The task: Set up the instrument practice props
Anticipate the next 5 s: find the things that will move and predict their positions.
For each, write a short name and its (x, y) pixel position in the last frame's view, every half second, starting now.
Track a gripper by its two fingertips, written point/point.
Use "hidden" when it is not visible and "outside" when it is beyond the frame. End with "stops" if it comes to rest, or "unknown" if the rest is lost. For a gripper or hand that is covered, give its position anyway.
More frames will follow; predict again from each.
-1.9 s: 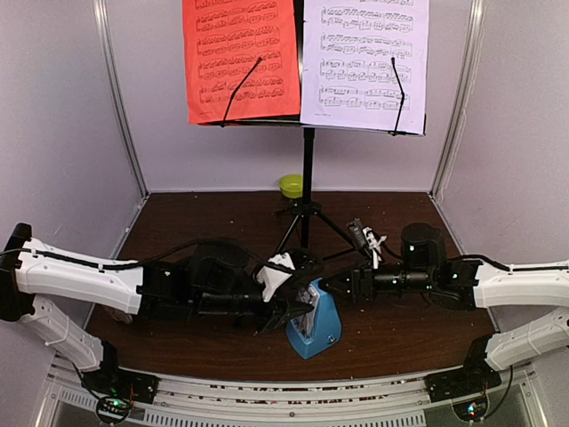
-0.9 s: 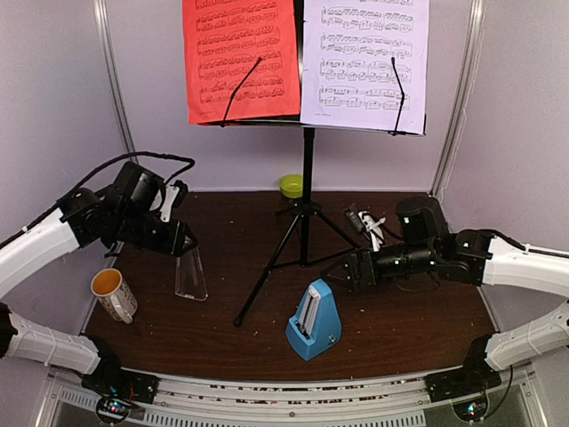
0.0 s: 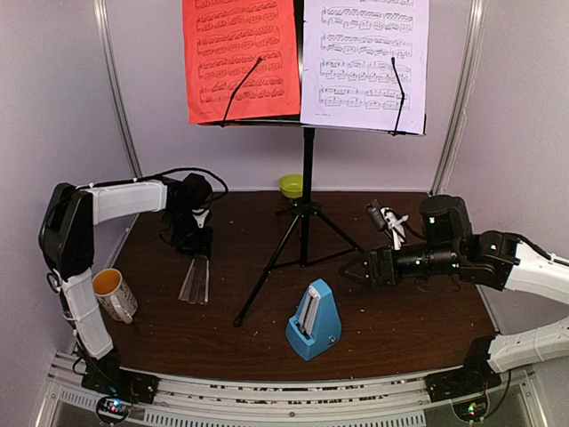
blue metronome: (314, 321) (314, 321) (314, 321) (305, 315) (298, 310) (299, 310) (299, 306) (300, 305) (300, 305) (298, 300) (297, 296)
robot's left gripper: (195, 257)/(209, 258) (190, 248)/(216, 250) (190, 247)/(214, 253) (217, 270)/(234, 283) (264, 334)/(272, 349) (295, 344)/(299, 352) (322, 324)/(326, 332) (324, 320)/(328, 331) (302, 346)/(304, 354) (309, 322)/(312, 334) (282, 305)/(293, 332)
robot's right gripper: (341, 272)/(359, 263) (355, 305)/(373, 295) (348, 330)/(358, 325) (335, 323)/(343, 320) (317, 293)/(326, 291) (335, 277)/(344, 276) (351, 280)/(365, 278) (350, 282)/(365, 279) (351, 285)/(366, 283) (349, 286)/(367, 283) (339, 284)/(361, 276)

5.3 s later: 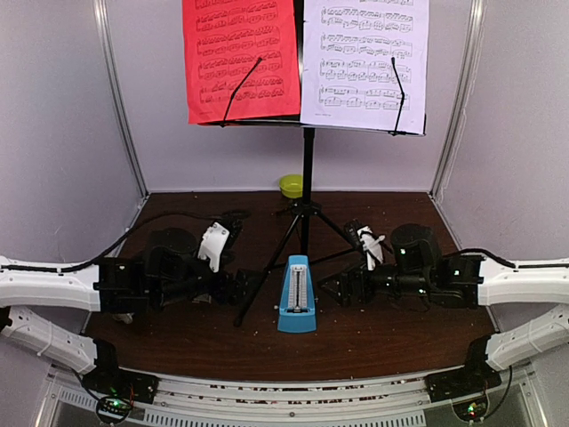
robot's left gripper: (237, 257)/(262, 276) (221, 253)/(249, 266) (220, 252)/(247, 266) (220, 253)/(246, 268) (220, 252)/(247, 268) (217, 251)/(249, 269) (216, 252)/(248, 270) (212, 250)/(245, 266) (185, 244)/(217, 248) (156, 197)/(189, 192) (146, 212)/(176, 205)
robot's right gripper: (319, 283)/(344, 269) (293, 283)/(320, 268) (299, 276)/(318, 266) (308, 273)/(319, 268) (307, 276)/(330, 263) (305, 279)/(337, 264) (308, 277)/(343, 263) (338, 277)/(372, 267) (376, 250)/(409, 248) (410, 201)/(440, 204) (427, 202)/(451, 205)

